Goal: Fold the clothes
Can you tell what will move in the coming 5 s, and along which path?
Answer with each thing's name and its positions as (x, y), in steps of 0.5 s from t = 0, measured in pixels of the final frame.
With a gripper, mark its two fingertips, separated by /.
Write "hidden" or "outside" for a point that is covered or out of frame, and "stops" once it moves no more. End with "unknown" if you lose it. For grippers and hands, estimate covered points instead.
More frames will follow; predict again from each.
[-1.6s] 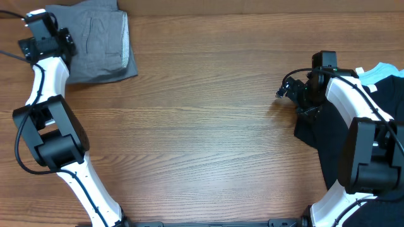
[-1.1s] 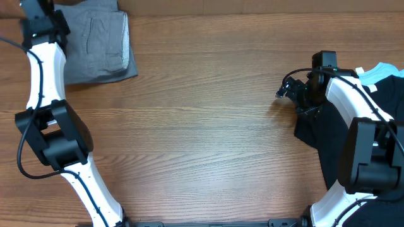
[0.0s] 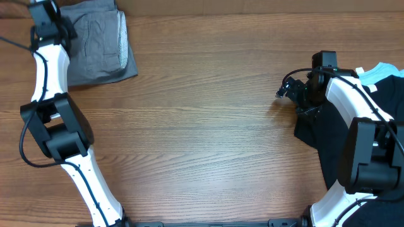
robot's left gripper: (55, 25)/(60, 23) (86, 11)/(90, 10) (96, 25)/(102, 24) (73, 1)/(73, 1) (62, 30)/(62, 30) (55, 22)/(70, 17) outside (80, 16)/(115, 11) stops
robot's right gripper: (277, 97)/(299, 114) (277, 97)/(299, 114) (277, 97)/(299, 114) (277, 97)/(299, 114) (277, 97)/(299, 114) (277, 97)/(299, 114) (277, 96)/(298, 114) (270, 93)/(290, 110) (303, 87)/(331, 100) (307, 103)/(338, 116) (305, 123)/(340, 126)

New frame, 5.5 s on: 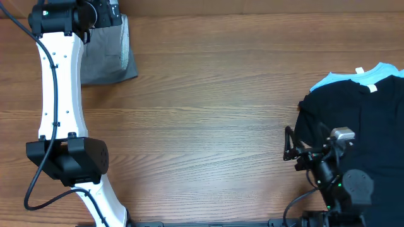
robot's left gripper: (80, 16)/(115, 11) (80, 16)/(115, 11) (80, 16)/(115, 11) (80, 16)/(115, 11) (80, 16)/(115, 11) (80, 17)/(115, 11) (59, 59)/(103, 53) (77, 133)/(118, 127) (97, 125)/(136, 130) (104, 123)/(140, 129) (97, 138)/(128, 131)
robot's right gripper: (286, 128)/(317, 124) (281, 131)/(311, 124) (276, 134)/(308, 125) stops

